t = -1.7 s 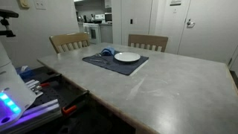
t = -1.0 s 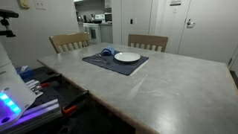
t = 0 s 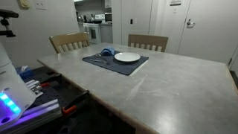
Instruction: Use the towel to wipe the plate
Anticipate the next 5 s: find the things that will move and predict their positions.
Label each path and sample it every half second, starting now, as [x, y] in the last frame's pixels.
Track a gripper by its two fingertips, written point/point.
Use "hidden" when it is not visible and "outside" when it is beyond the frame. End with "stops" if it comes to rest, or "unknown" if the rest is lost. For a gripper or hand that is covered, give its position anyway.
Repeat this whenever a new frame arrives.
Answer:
gripper: outside outside outside outside outside [102, 2]/[90, 4] [106, 11]/[95, 12] [106, 17]/[95, 17] [106, 16]/[96, 17] [106, 17]/[96, 17] [109, 21]/[99, 22]

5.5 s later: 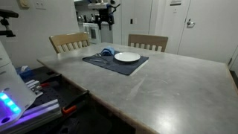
blue towel: [108, 51] [108, 51] [108, 51] [108, 51] [108, 51] [110, 50] [114, 46] [120, 41] [125, 44] [123, 50] [122, 52]
gripper: [110, 30]/[101, 29] [110, 38]/[101, 36] [111, 44]/[102, 43] [111, 49]/[103, 47] [111, 50]/[106, 49] [111, 49]/[110, 49] [115, 42]/[114, 42] [124, 36]/[123, 36] [128, 40]/[127, 40] [124, 47]/[124, 47] [120, 51]/[120, 51]

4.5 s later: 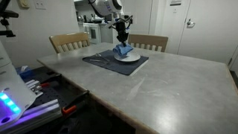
blue towel: [123, 50] [122, 52] [122, 55] [123, 56] [129, 55] [129, 54] [125, 54] [121, 54] [122, 55] [128, 56] [126, 54]
gripper: [125, 46]/[124, 47] [120, 51]/[120, 51] [122, 54]/[121, 54] [125, 55]/[125, 55] [132, 53]/[132, 53] [132, 53]/[131, 52] [126, 53]/[126, 53] [121, 54]/[121, 54] [125, 57]/[125, 57] [131, 57]/[131, 57] [127, 55]/[127, 55]

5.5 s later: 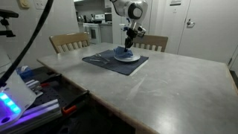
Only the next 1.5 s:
blue towel: [123, 52] [115, 39] [106, 44] [108, 50]
gripper: [125, 52]/[125, 52] [118, 34]/[118, 34] [107, 41]/[107, 41] [110, 50]/[109, 50]

